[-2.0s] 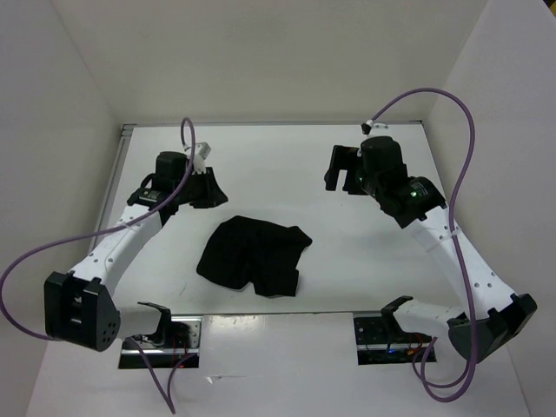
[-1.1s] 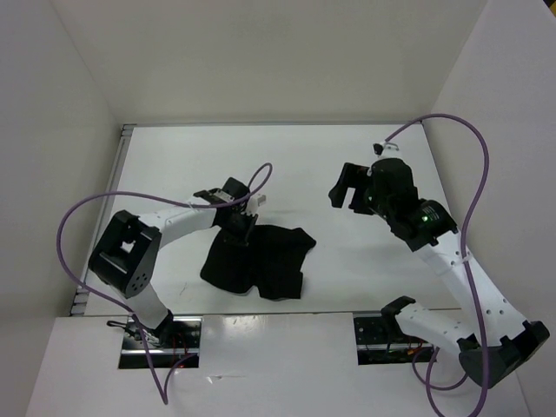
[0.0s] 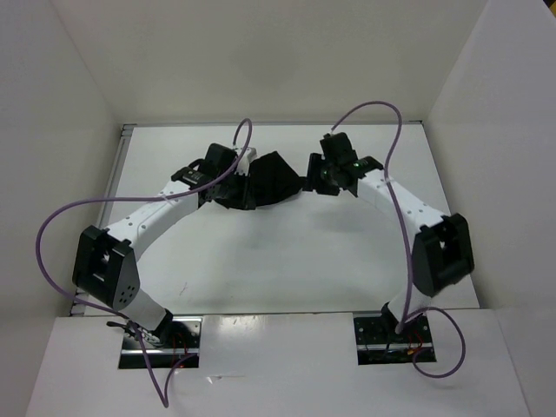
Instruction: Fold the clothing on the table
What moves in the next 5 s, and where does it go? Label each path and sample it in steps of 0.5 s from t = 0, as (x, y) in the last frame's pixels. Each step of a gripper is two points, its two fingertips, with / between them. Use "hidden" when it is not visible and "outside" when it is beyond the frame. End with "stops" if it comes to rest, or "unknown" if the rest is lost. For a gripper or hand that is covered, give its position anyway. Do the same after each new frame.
black skirt: (259, 182) (258, 181) (256, 180) (273, 191) (326, 227) (334, 243) (320, 245) (298, 254) (293, 256) (293, 256) (293, 243)
robot's left gripper: (249, 206)/(255, 207) (247, 210)/(253, 212) (246, 211)/(252, 212) (233, 203)/(239, 203) (224, 203)/(230, 202) (235, 201)/(240, 200) (235, 202)/(240, 201) (235, 203)/(240, 202) stops
robot's right gripper: (305, 188)/(318, 191) (291, 182)/(301, 187) (294, 184)/(294, 184) (275, 145)/(275, 145) (354, 207)/(370, 212) (348, 213)/(360, 217) (296, 214)/(304, 214) (294, 195)/(306, 193) (297, 209)/(306, 208) (289, 222)/(299, 220) (296, 206)/(296, 206)

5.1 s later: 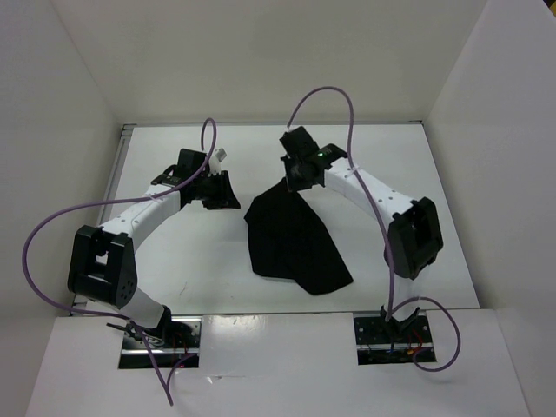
black skirt: (294, 238) (296, 228) (270, 183) (297, 203) (322, 223) (320, 225) (312, 231) (305, 237) (300, 241) (295, 245) (290, 245)
robot's left gripper: (234, 206)/(239, 205) (232, 206)/(238, 205) (199, 182)/(206, 180) (199, 182)/(206, 180) (218, 193)/(224, 191) (226, 189)/(233, 187) (230, 191)/(238, 189) (232, 193)/(240, 191) (243, 188)/(252, 186) (239, 208)/(245, 205) (249, 228)/(255, 225)
robot's right gripper: (294, 189)/(294, 189) (294, 178)/(294, 178) (271, 144)/(271, 144) (341, 154)/(341, 154) (360, 182)/(360, 182) (359, 194)/(359, 194) (338, 202)/(338, 202) (329, 205)/(329, 205) (316, 209)/(316, 209) (309, 213)/(309, 213) (312, 212)/(312, 212)

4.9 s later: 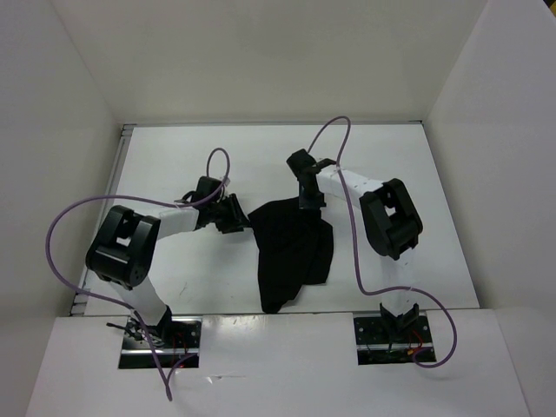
black skirt: (291, 248) (287, 232) (283, 216) (280, 195) (278, 142) (274, 159) (281, 128) (270, 154) (312, 234) (324, 249) (325, 249)
robot's left gripper: (244, 228)/(251, 225) (262, 225)/(262, 225) (244, 185)/(244, 185) (234, 152)/(234, 152) (228, 127)/(228, 127) (223, 107)/(223, 107) (227, 116)/(227, 116) (214, 113)/(214, 113) (222, 139)/(228, 138) (235, 160)/(240, 159) (273, 223)/(273, 223)
robot's right gripper: (312, 212)/(312, 212) (313, 211)/(313, 211) (336, 195)/(336, 195) (335, 136)/(335, 136) (335, 123)/(335, 123) (341, 114)/(341, 114) (340, 95)/(340, 95) (333, 128)/(333, 128) (335, 134)/(338, 135) (343, 153)/(351, 155) (338, 197)/(338, 197)

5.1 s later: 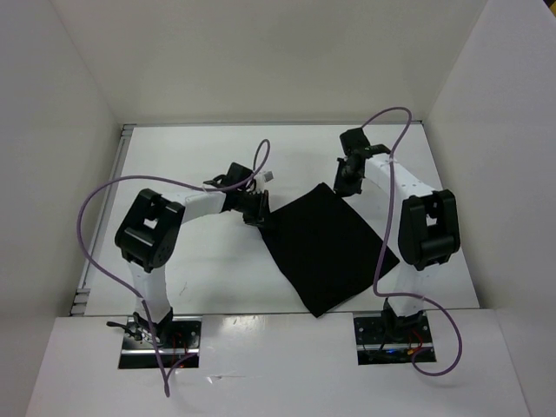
black skirt: (325, 249) (319, 246) (319, 246) (319, 246) (305, 236) (286, 222) stops
robot's left gripper: (275, 227)/(275, 227) (251, 209)/(251, 209) (245, 182)/(245, 182) (270, 226)/(270, 226) (266, 227)/(266, 227) (252, 193)/(252, 193) (235, 160)/(242, 159) (227, 167)/(235, 165) (236, 172)/(243, 170) (243, 176)/(249, 174) (249, 175)/(254, 173)
robot's right gripper: (338, 196)/(338, 196) (347, 218)/(347, 218) (344, 216)/(344, 216) (343, 227)/(343, 227) (342, 225)/(342, 225) (329, 209)/(337, 211) (320, 180)/(327, 181) (332, 172)/(339, 174) (326, 172)/(335, 174) (323, 172)/(332, 175) (322, 174)/(331, 177)

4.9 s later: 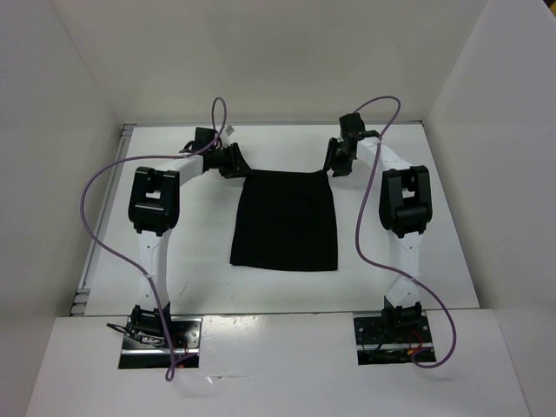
black skirt: (285, 222) (285, 222) (285, 210) (287, 211) (288, 213) (286, 217) (286, 224) (287, 233) (295, 243) (298, 247) (298, 247)
robot's left gripper: (247, 175)/(253, 173) (255, 175)/(255, 175) (257, 159)/(257, 159) (253, 181)/(253, 181) (247, 170)/(247, 170) (243, 178)/(243, 178) (241, 186)/(241, 186) (240, 213)/(240, 213) (244, 238)/(244, 238) (241, 260)/(245, 260) (262, 227)/(263, 226)
robot's right gripper: (323, 173)/(332, 176) (323, 179)/(325, 180) (324, 170)/(324, 170) (327, 158)/(327, 158) (330, 174)/(330, 174) (332, 178)/(332, 178) (332, 194)/(332, 194) (330, 215)/(330, 215) (331, 237)/(331, 237) (340, 238)/(345, 238) (324, 220)/(324, 220)

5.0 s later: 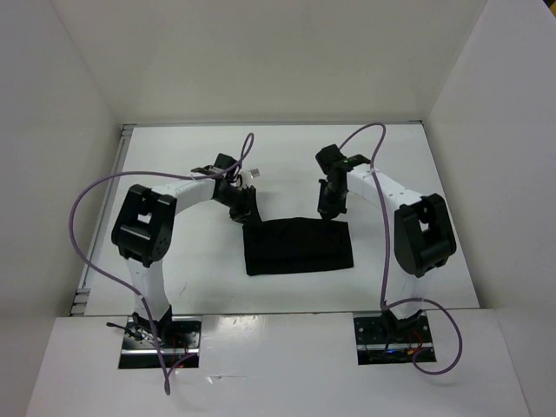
robot's left gripper: (262, 227)/(263, 226) (266, 229)/(266, 229) (265, 228)/(265, 228) (260, 223)/(260, 223) (258, 230)/(258, 230) (264, 231)/(264, 230) (264, 231)/(264, 231) (259, 227)/(260, 227) (256, 251)/(257, 250) (251, 272)/(252, 272) (258, 251)/(260, 251)
robot's right gripper: (323, 220)/(323, 220) (285, 223)/(285, 223) (285, 259)/(285, 259) (300, 232)/(300, 232) (308, 227)/(308, 227) (289, 247)/(289, 247) (286, 270)/(286, 270) (298, 235)/(299, 235) (316, 224)/(318, 225) (318, 214)/(320, 215) (328, 203)/(334, 205)

